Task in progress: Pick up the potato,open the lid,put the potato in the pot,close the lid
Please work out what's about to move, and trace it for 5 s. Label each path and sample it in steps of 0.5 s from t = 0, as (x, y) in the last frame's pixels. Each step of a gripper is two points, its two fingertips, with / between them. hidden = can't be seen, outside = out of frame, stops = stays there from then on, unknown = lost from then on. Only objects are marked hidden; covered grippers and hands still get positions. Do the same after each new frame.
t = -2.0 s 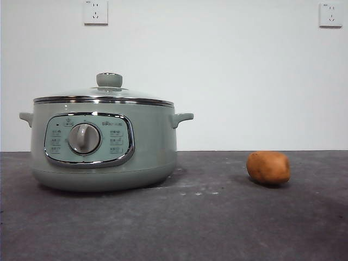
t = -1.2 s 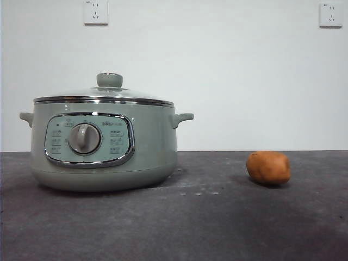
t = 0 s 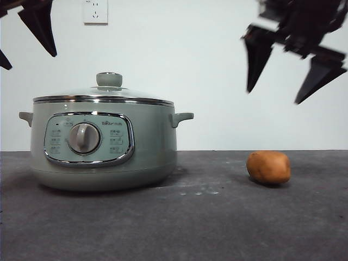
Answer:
brown potato: (269, 167) (269, 167) (269, 167) (288, 143) (320, 27) (330, 0) (324, 2) (212, 40) (129, 68) hidden hidden
glass pot lid with knob: (104, 94) (104, 94) (104, 94) (104, 94) (104, 94) (101, 86) (93, 69) (47, 63) (3, 61) (0, 66) (7, 71)
left gripper: (10, 69)/(55, 56) (16, 70)/(59, 58) (22, 71)/(64, 56) (59, 70)/(98, 54) (91, 86)/(130, 78) (96, 77)/(126, 76) (88, 56)/(115, 57) (42, 50)/(70, 52) (0, 50)/(23, 51) (0, 55)/(20, 56) (5, 60)/(27, 61)
right gripper: (249, 92)/(296, 103) (239, 150)/(285, 154) (239, 167)/(288, 169) (270, 145)/(305, 141) (302, 26)/(340, 22) (312, 0)/(347, 0) (307, 1)/(343, 2) (193, 37)/(232, 43) (111, 72)/(142, 81) (92, 124)/(128, 130) (85, 105)/(130, 115)

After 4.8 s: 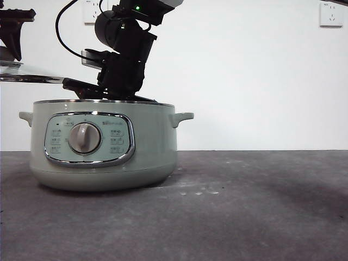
glass pot lid with knob: (0, 71) (16, 72) (38, 73) (80, 71) (100, 80) (103, 91) stops
left gripper: (0, 60)/(20, 61) (12, 60)/(36, 62) (31, 60)/(59, 61) (73, 58)/(101, 58) (93, 69)/(120, 69) (98, 84)/(125, 84) (98, 86)/(126, 87) (95, 88)/(131, 89) outside outside outside
right gripper: (87, 136)/(129, 142) (82, 67)/(130, 82) (78, 13)/(131, 34) outside outside outside outside outside outside outside outside

